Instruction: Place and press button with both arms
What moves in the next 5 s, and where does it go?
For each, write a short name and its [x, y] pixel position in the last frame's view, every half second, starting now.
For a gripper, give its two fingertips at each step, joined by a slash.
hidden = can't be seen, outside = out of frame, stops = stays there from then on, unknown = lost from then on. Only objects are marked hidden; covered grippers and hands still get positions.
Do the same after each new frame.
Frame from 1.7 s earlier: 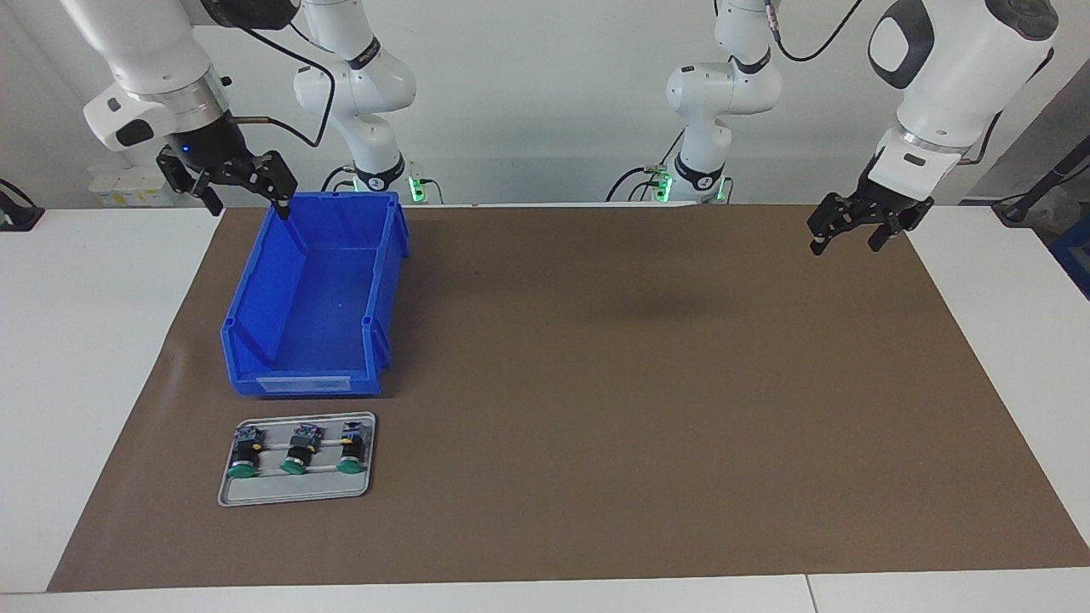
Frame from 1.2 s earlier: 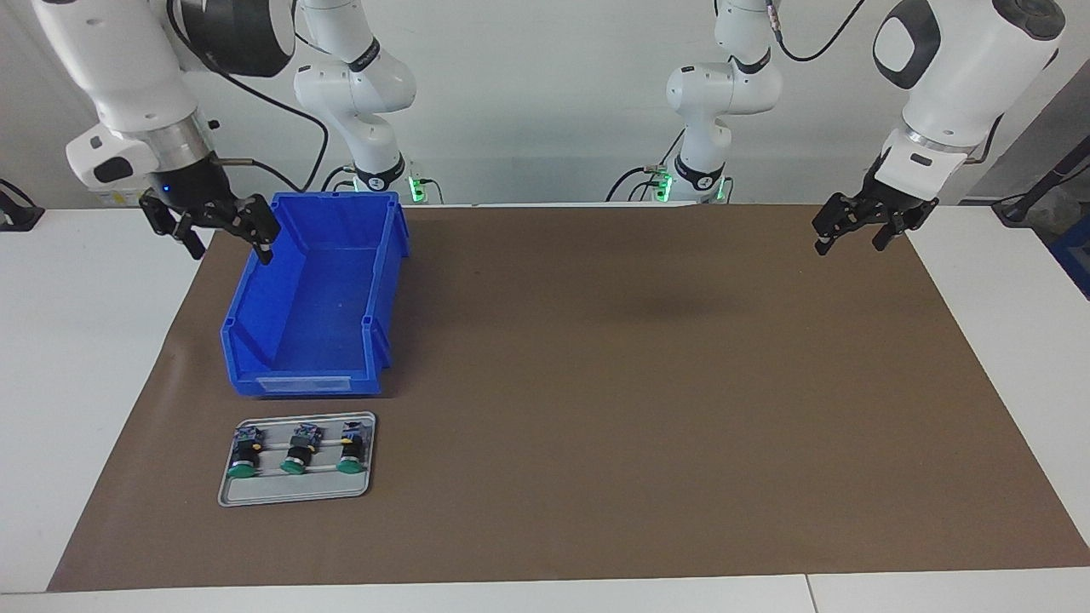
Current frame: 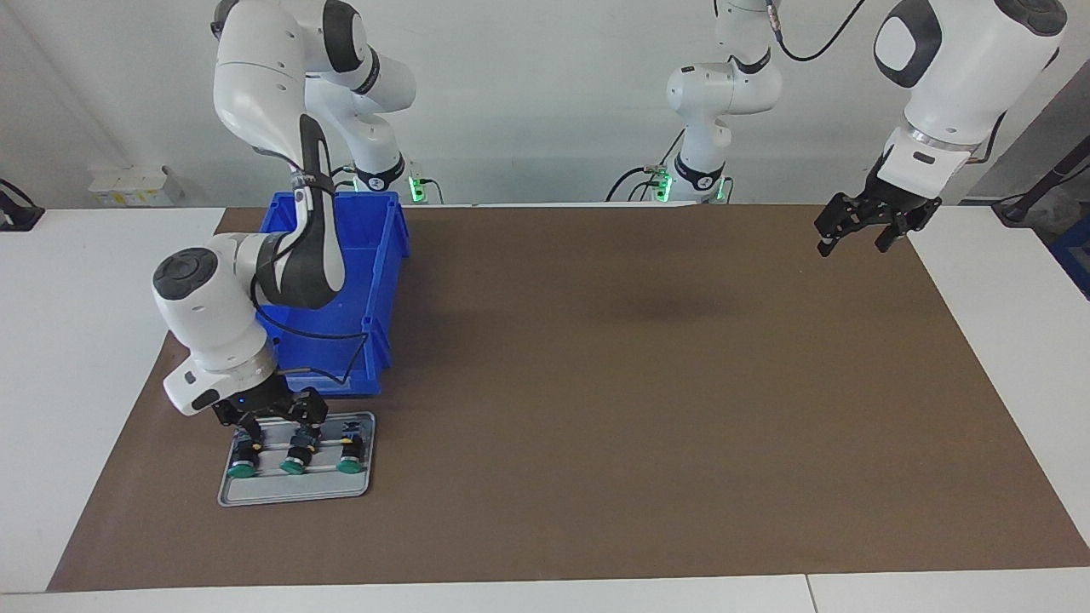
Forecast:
green-capped push button: [301, 450] [301, 450] [300, 450] [283, 456] [339, 414] [490, 366] [573, 354] [614, 352] stops
robot's right gripper: [262, 438]/[316, 437] [275, 442]/[324, 440] [292, 443]/[315, 442] [269, 444]/[293, 445] [328, 397]/[349, 408] [497, 355]/[509, 372] [595, 353]/[603, 370] [620, 345]/[628, 360] [613, 348]/[619, 363] [608, 340]/[622, 366] [561, 325]/[591, 354]

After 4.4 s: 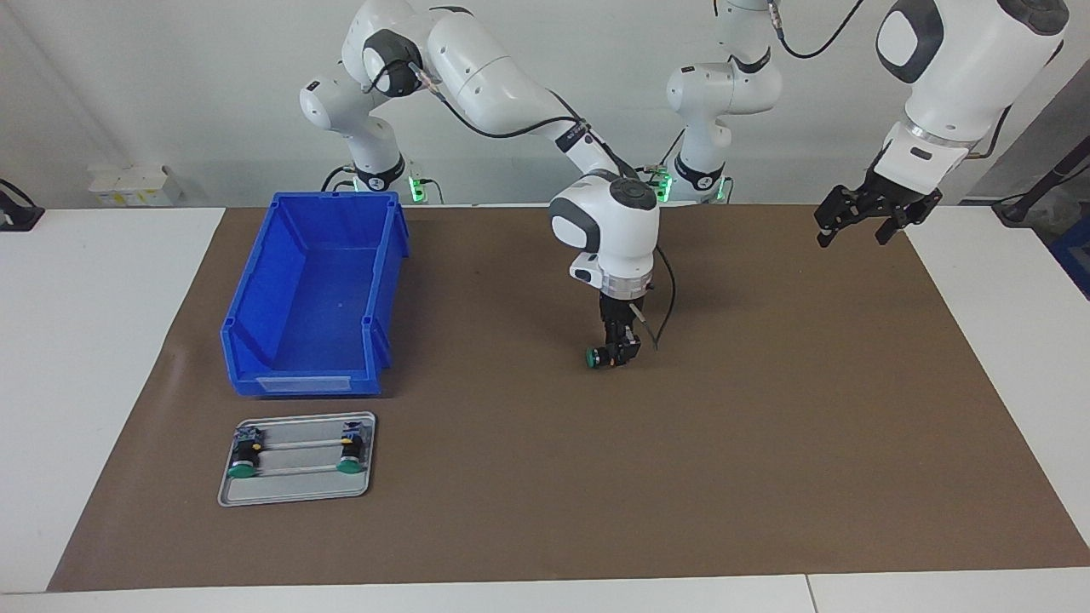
robot's left gripper: [827, 241]/[882, 238] [824, 240]/[881, 242] [772, 235]/[828, 258] [705, 230]/[748, 264] [659, 252]/[689, 287] [625, 288]/[649, 321] [607, 317]/[626, 350] [598, 342]/[610, 375] stops
robot's right gripper: [610, 343]/[620, 365] [582, 328]/[608, 357] [440, 319]/[484, 344] [272, 292]/[326, 310] [210, 223]/[269, 237] [215, 214]/[275, 221] stops

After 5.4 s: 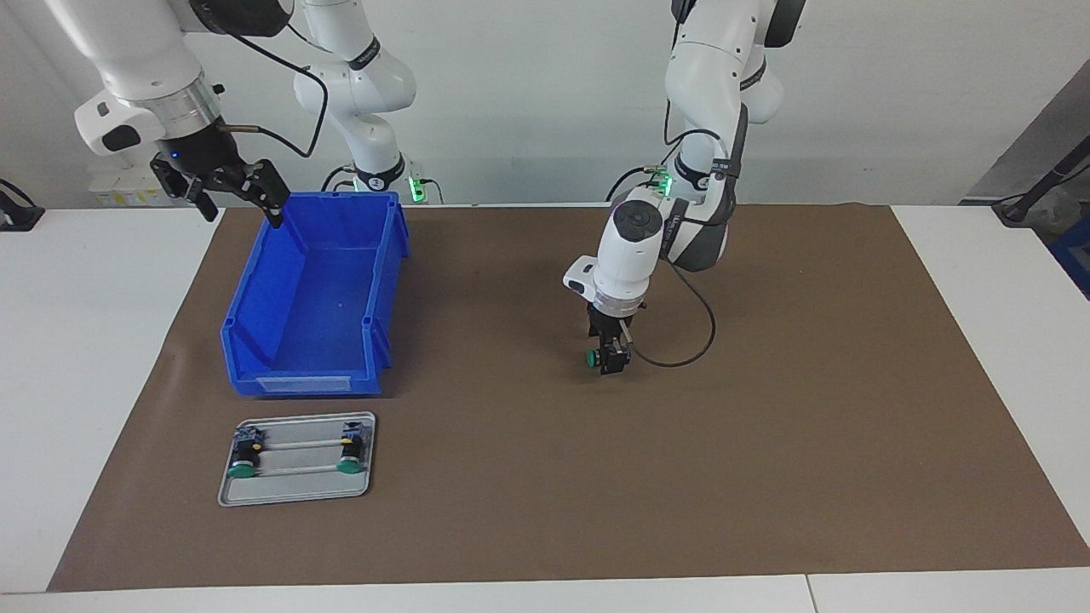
green-capped push button: [608, 356] [608, 356] [609, 355] [609, 355] [613, 356] [629, 364] [645, 361] [659, 358] [679, 353] [687, 354] [682, 364]
robot's left gripper: [593, 337]/[605, 372] [593, 340]/[605, 374] [593, 343]/[604, 373] [594, 353]/[601, 369] [598, 356]/[602, 369] [618, 366]/[624, 379] [627, 359]/[632, 373] [637, 355]/[642, 371] [679, 346]/[686, 362] [673, 345]/[681, 362] [667, 358]/[675, 376]

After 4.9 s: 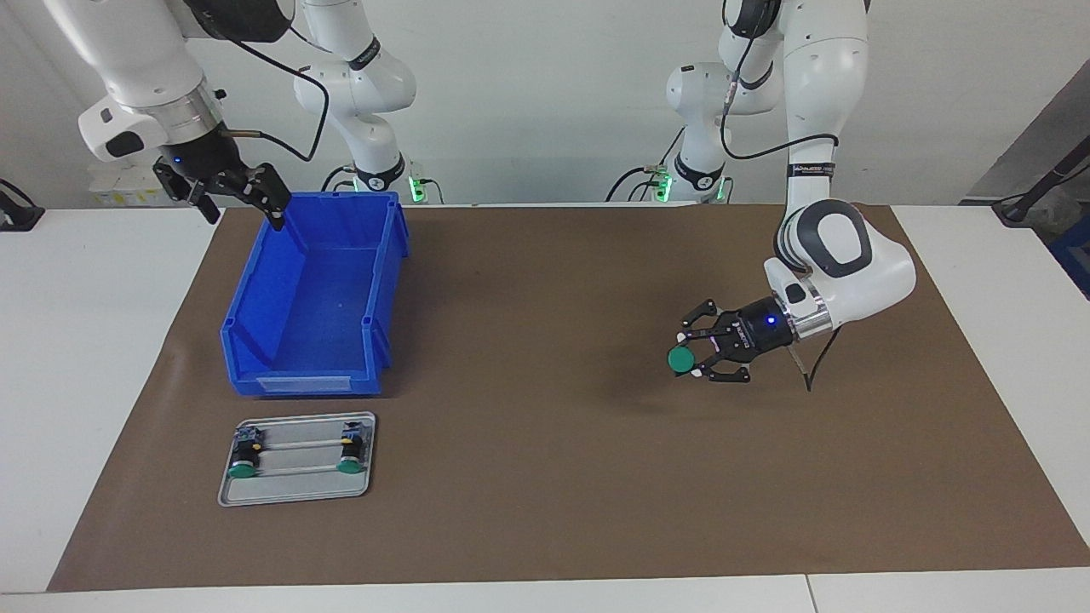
green-capped push button: [683, 363] [676, 369] [665, 384] [672, 373] [681, 363] [676, 361] stops
robot's left gripper: [670, 355]/[678, 373] [663, 365]/[671, 383] [653, 378]/[661, 395] [653, 369]/[660, 386] [669, 358]/[678, 374] [665, 357]/[673, 371] [663, 355]/[672, 369] [662, 353]/[670, 367] [662, 353]/[671, 366] [663, 347]/[677, 368] [664, 341]/[684, 372]

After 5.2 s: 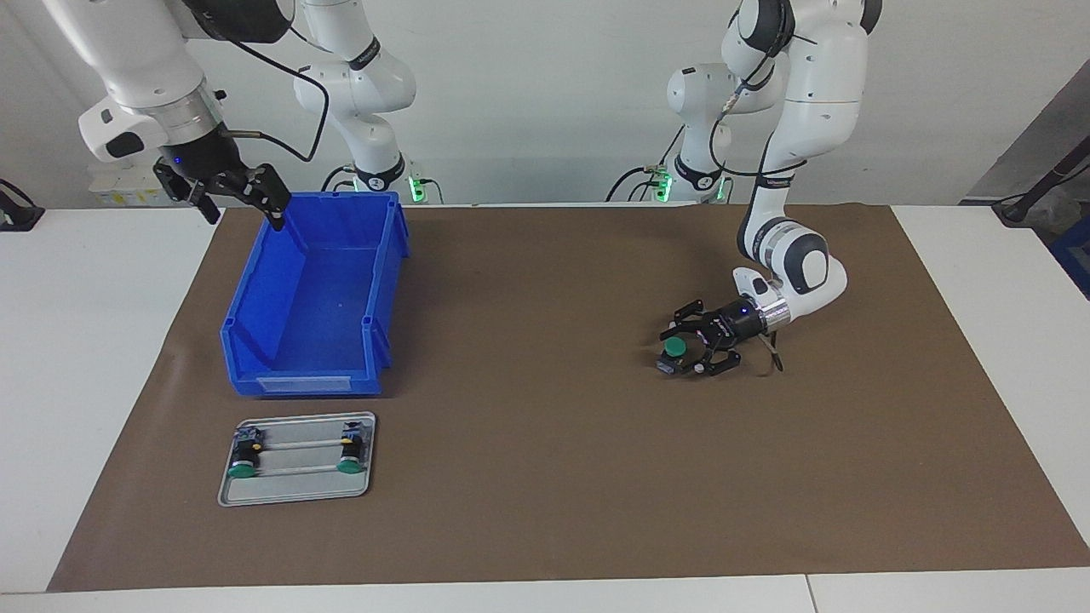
robot's left gripper: [663, 340]/[683, 371] [668, 333]/[689, 368] [716, 321]/[736, 358] [806, 308]/[828, 352] [766, 273]/[799, 315] [703, 284]/[752, 297] [672, 315]/[708, 312] [689, 331]/[689, 331] [690, 339]/[691, 339] [680, 344]/[680, 344] [676, 345]/[677, 345]

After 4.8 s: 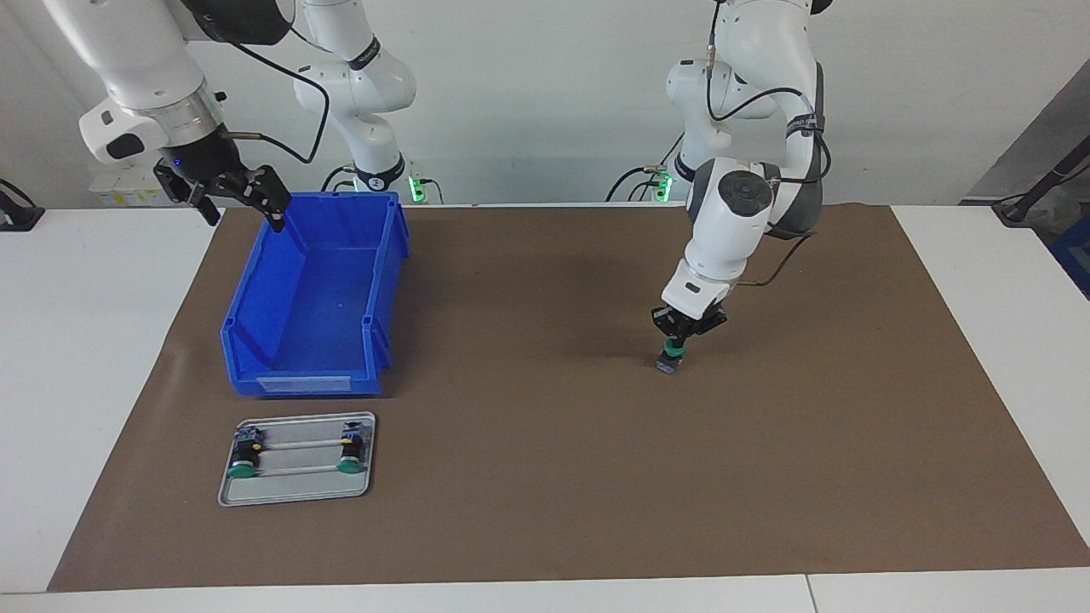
robot's left gripper: [677, 344]/[677, 344] [676, 347]/[677, 347] [676, 346]/[677, 346] [690, 336]/[690, 336] [765, 310]/[788, 309] [798, 270]/[853, 268] [795, 252]/[851, 251] [783, 249]/[837, 248] [783, 247]/[837, 246] [788, 249]/[843, 248] [791, 253]/[846, 251]
robot's right gripper: [217, 220]/[277, 227] [217, 220]/[277, 227] [217, 220]/[278, 226] [217, 219]/[278, 226] [250, 233]/[310, 240] [401, 277]/[457, 285] [563, 319]/[613, 330] [630, 334]/[679, 341] [642, 338]/[692, 343] [645, 350]/[694, 353] [650, 351]/[690, 353]

